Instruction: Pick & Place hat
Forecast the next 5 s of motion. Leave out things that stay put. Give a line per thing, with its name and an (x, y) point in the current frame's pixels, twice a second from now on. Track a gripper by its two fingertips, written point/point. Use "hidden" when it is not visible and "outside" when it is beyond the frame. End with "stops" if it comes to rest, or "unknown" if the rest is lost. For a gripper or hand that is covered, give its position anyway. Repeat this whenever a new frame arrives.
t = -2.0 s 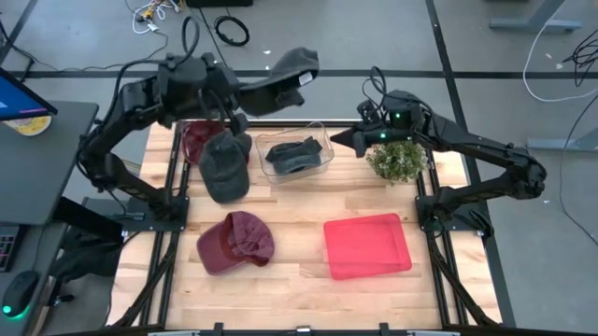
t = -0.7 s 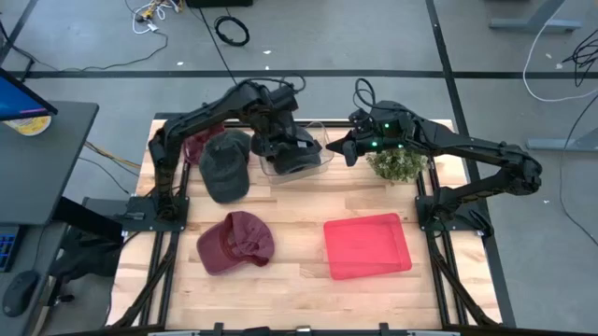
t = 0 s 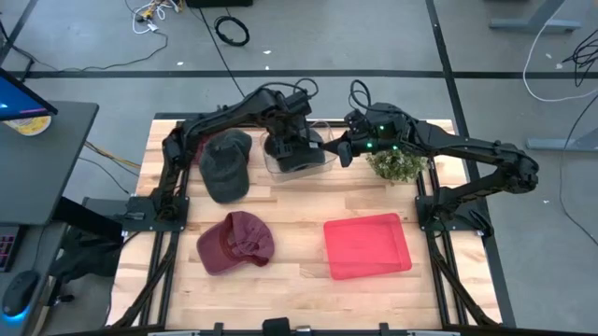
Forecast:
dark gray cap: (293, 146) (296, 148) (303, 153) stops
dark gray cap: (225, 166) (225, 166) (225, 166) (225, 166) (225, 166) (225, 166) (225, 166) (225, 166) (225, 165) (223, 155) (221, 144)
robot's left gripper: (281, 134)/(281, 135) (287, 142)/(287, 142) (301, 153)/(301, 158) (302, 154)/(303, 171) (290, 144)/(291, 163) (250, 128)/(253, 149) (216, 140)/(225, 157) (217, 142)/(225, 159) (215, 146)/(219, 154) (212, 150)/(213, 152) (207, 135)/(208, 136)

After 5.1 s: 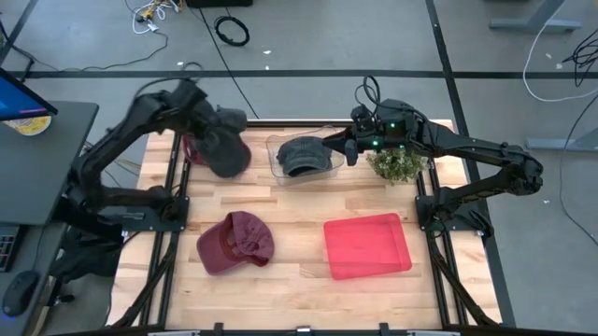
dark gray cap: (221, 142) (226, 144) (232, 145) (237, 139) (237, 134) (234, 139) (238, 144) (243, 151) (248, 159) (248, 167) (256, 153)
robot's left gripper: (208, 133)/(209, 134) (215, 131)/(215, 132) (219, 134)/(220, 134) (224, 134)/(224, 134) (221, 126)/(220, 126) (221, 127)/(220, 128) (220, 130)/(219, 130) (230, 137)/(230, 138) (213, 165)/(212, 166) (203, 177)/(199, 178) (205, 159)/(187, 173)
robot's right gripper: (322, 143)/(324, 140) (318, 147)/(319, 140) (302, 159)/(306, 150) (293, 184)/(297, 176) (268, 157)/(271, 157) (266, 158)/(265, 159) (269, 160)/(265, 160) (267, 161)/(265, 160) (268, 165)/(268, 165) (269, 163)/(269, 163) (283, 153)/(283, 153)

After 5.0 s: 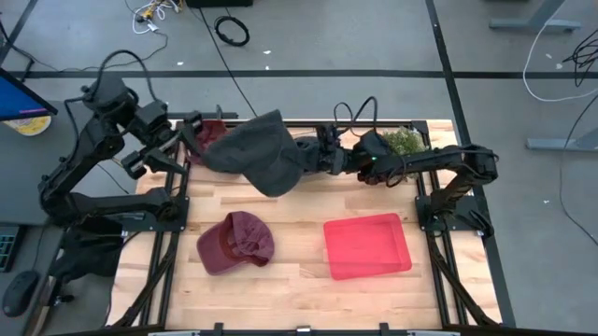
dark gray cap: (256, 153) (267, 133) (279, 102) (286, 93) (288, 92) (286, 98) (286, 98) (279, 96) (276, 99) (289, 123) (301, 145)
robot's left gripper: (205, 159)/(187, 173) (197, 118)/(193, 146) (211, 119)/(209, 147) (259, 120)/(260, 146) (279, 123)/(283, 145) (284, 108)/(291, 127) (280, 111)/(283, 117) (265, 102)/(266, 102) (255, 97)/(255, 98) (271, 111)/(271, 111) (287, 127)/(287, 128)
robot's right gripper: (283, 153)/(283, 153) (296, 133)/(296, 133) (307, 104)/(307, 104) (311, 100)/(310, 100) (312, 98)/(312, 99) (309, 104)/(309, 104) (306, 107)/(305, 108) (301, 118)/(295, 122) (294, 148)/(288, 153) (319, 167)/(324, 166) (326, 174)/(331, 172)

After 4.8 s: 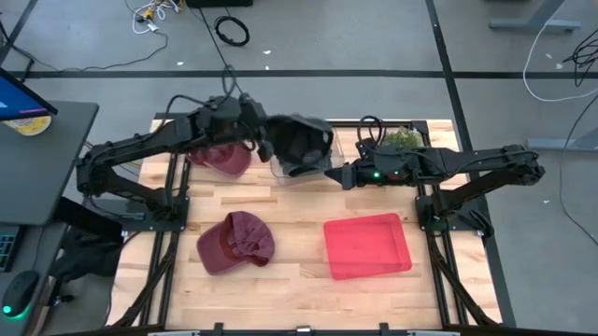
dark gray cap: (304, 155) (304, 155) (304, 155) (304, 155) (306, 163) stops
dark gray cap: (298, 141) (305, 150) (305, 153) (304, 154) (306, 161) stops
robot's left gripper: (283, 121)/(283, 121) (295, 135)/(296, 135) (300, 145)/(300, 145) (301, 153)/(302, 154) (303, 160)/(305, 169) (301, 151)/(304, 164) (256, 130)/(264, 141) (217, 121)/(230, 128) (204, 129)/(216, 136) (203, 151)/(208, 164) (204, 156)/(207, 169)
robot's right gripper: (325, 172)/(331, 171) (327, 174)/(331, 172) (327, 174)/(331, 172) (327, 174)/(331, 171) (327, 174)/(331, 171) (327, 174)/(331, 171) (327, 175)/(331, 171) (326, 172)/(332, 165) (319, 175)/(326, 168) (308, 167)/(315, 161) (307, 164)/(313, 158)

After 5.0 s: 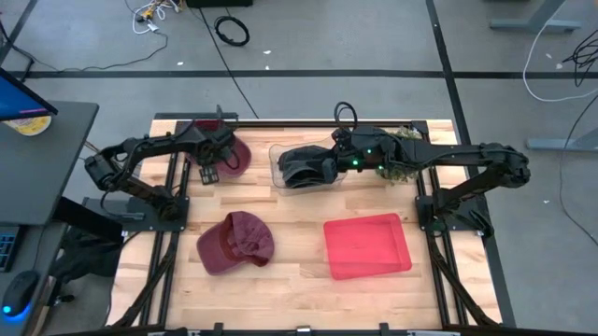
maroon cap: (216, 147) (213, 118) (210, 89) (209, 66) (223, 69) (256, 86) (276, 94) (279, 93) (293, 113) (313, 145) (334, 178)
robot's left gripper: (204, 156)/(207, 169) (200, 165)/(201, 168) (212, 139)/(212, 139) (208, 84)/(208, 84) (223, 97)/(223, 98) (256, 117)/(257, 118) (273, 124)/(273, 125) (270, 116)/(270, 117) (268, 125)/(269, 130) (248, 115)/(251, 124) (247, 118)/(252, 125)
robot's right gripper: (307, 164)/(313, 158) (307, 164)/(313, 158) (307, 164)/(313, 159) (304, 142)/(310, 140) (295, 117)/(293, 118) (296, 108)/(286, 109) (316, 111)/(297, 105) (308, 120)/(298, 117) (310, 115)/(308, 115) (318, 123)/(317, 122) (332, 165)/(331, 165)

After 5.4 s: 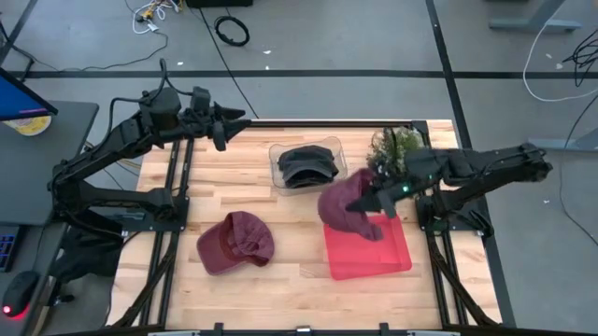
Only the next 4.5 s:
maroon cap: (351, 204) (354, 241) (357, 247) (373, 242) stops
robot's left gripper: (245, 113)/(251, 122) (245, 112)/(251, 122) (244, 116)/(251, 126) (244, 115)/(250, 126) (243, 114)/(250, 124) (249, 116)/(256, 126) (250, 117)/(257, 127) (250, 118)/(257, 128) (238, 156)/(244, 165) (224, 176)/(234, 182)
robot's right gripper: (346, 208)/(346, 207) (354, 243)/(354, 243) (359, 246)/(359, 246) (371, 242)/(371, 241) (373, 242)/(373, 242) (375, 242)/(376, 241) (378, 254)/(385, 249) (390, 245)/(398, 239) (402, 211)/(407, 208) (370, 189)/(374, 186)

